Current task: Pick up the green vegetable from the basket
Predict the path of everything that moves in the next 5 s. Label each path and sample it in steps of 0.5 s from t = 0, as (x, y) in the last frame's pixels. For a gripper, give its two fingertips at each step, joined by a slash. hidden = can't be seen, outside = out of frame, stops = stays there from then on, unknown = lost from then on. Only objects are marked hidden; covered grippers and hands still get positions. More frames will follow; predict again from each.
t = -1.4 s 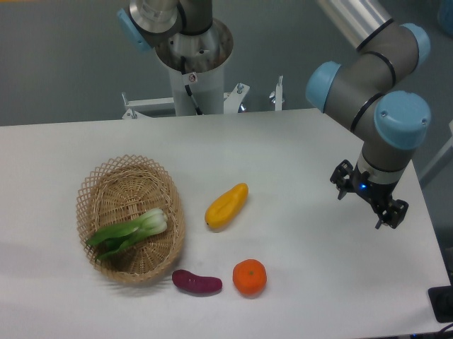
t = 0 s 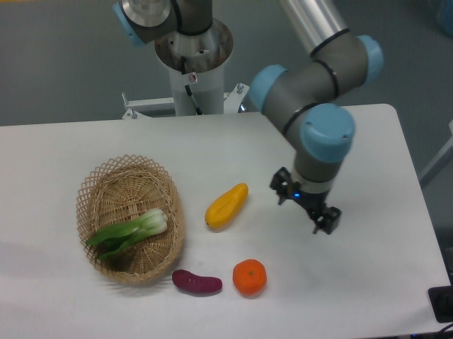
green bok choy: (129, 232) (129, 232) (129, 232) (129, 232) (129, 232) (128, 234) (124, 232) (144, 232) (191, 232) (256, 226) (311, 221)
gripper: (317, 229)/(285, 203) (254, 234)/(223, 208) (197, 240)/(168, 213) (166, 234)/(140, 208) (157, 241)/(132, 215) (151, 237)/(136, 221) (143, 228)/(137, 223) (157, 228)/(151, 222) (206, 231)/(198, 227) (276, 217)/(268, 212) (333, 212)/(325, 207)

